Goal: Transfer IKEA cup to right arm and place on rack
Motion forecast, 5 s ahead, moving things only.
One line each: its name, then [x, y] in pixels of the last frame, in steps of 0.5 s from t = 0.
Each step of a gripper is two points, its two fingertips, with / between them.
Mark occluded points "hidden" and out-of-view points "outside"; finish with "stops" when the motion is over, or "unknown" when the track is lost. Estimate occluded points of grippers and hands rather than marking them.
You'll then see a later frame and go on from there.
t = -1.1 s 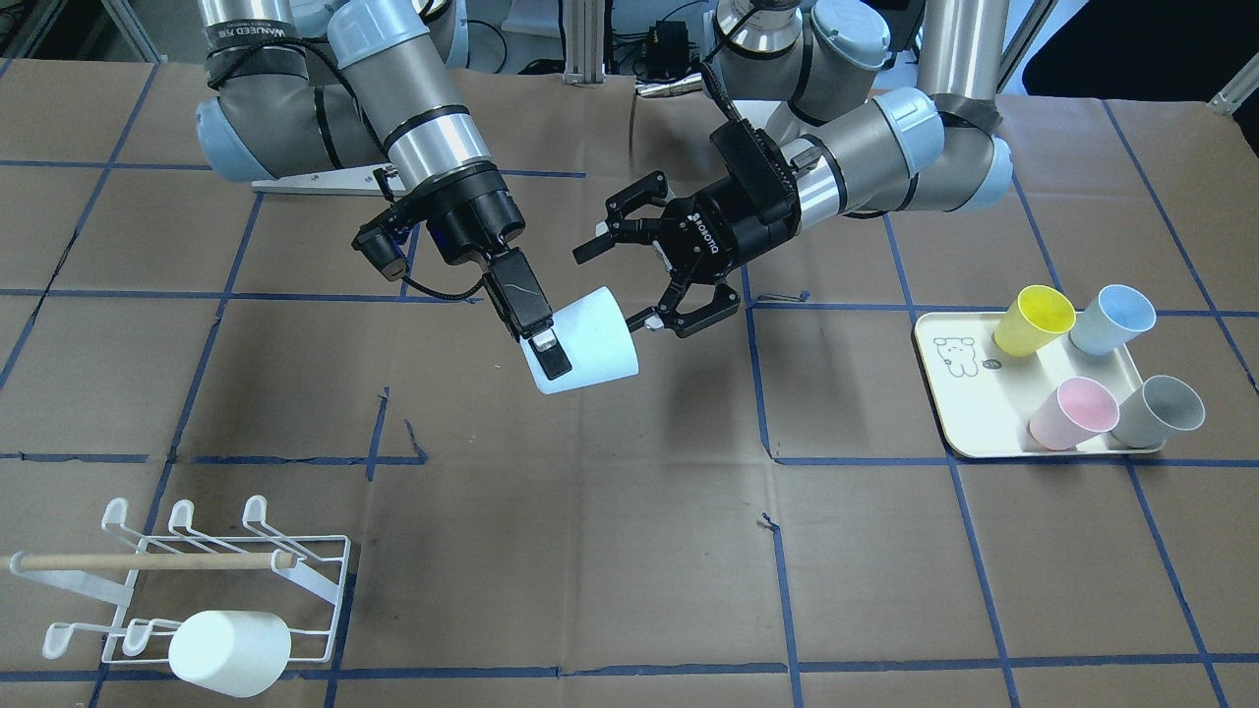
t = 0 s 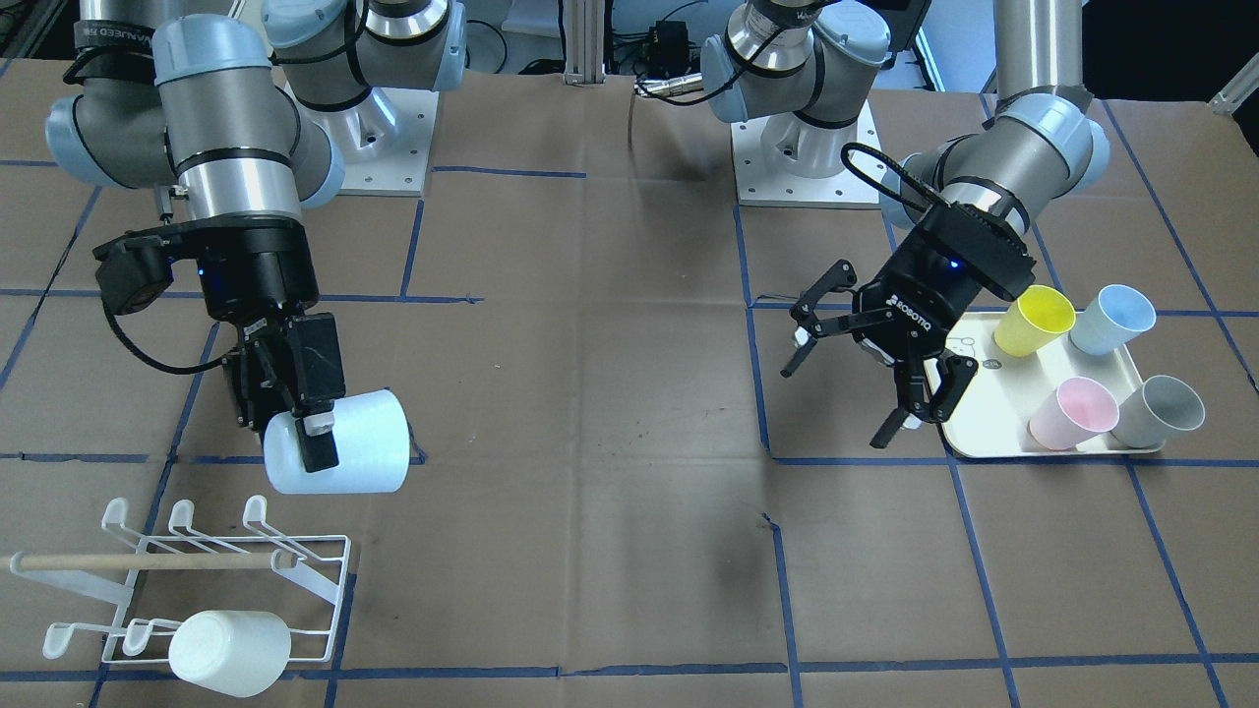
pale blue IKEA cup: [338, 442] [207, 505] [76, 567] [11, 609] [26, 625] [42, 641] [77, 637] [87, 639] stops
robot's left gripper: [869, 444]/[787, 378] [944, 514]/[848, 471] [931, 432]/[836, 414] [906, 311]/[818, 307] [920, 283]/[830, 284] [918, 283]/[827, 285] [912, 298]/[822, 300] stops
robot's right gripper: [326, 466]/[293, 473] [155, 517]/[98, 520] [1, 590]/outside outside outside [25, 676]/outside [56, 660]/outside [53, 640]/outside [196, 535]/[87, 546] [342, 389]/[247, 399] [363, 255]/[274, 259]

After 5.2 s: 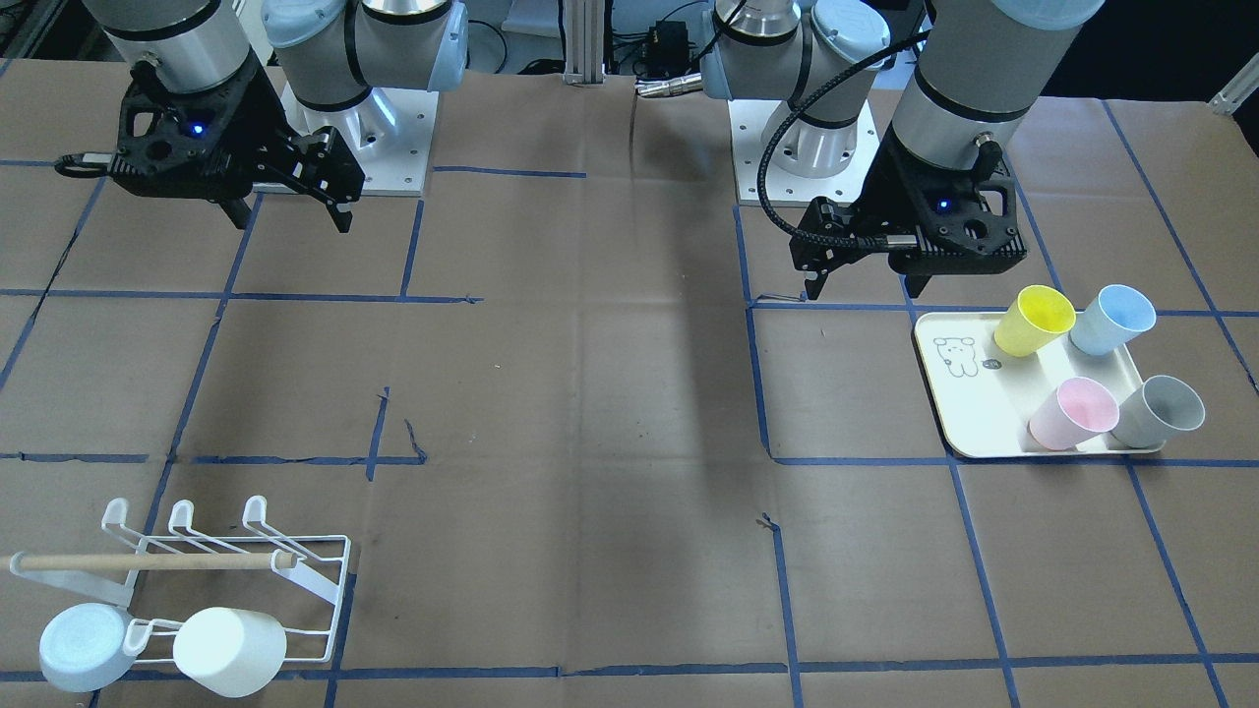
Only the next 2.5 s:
robot's right gripper: [346, 229]/[254, 226] [365, 218]/[270, 213] [372, 219]/[278, 215] stops

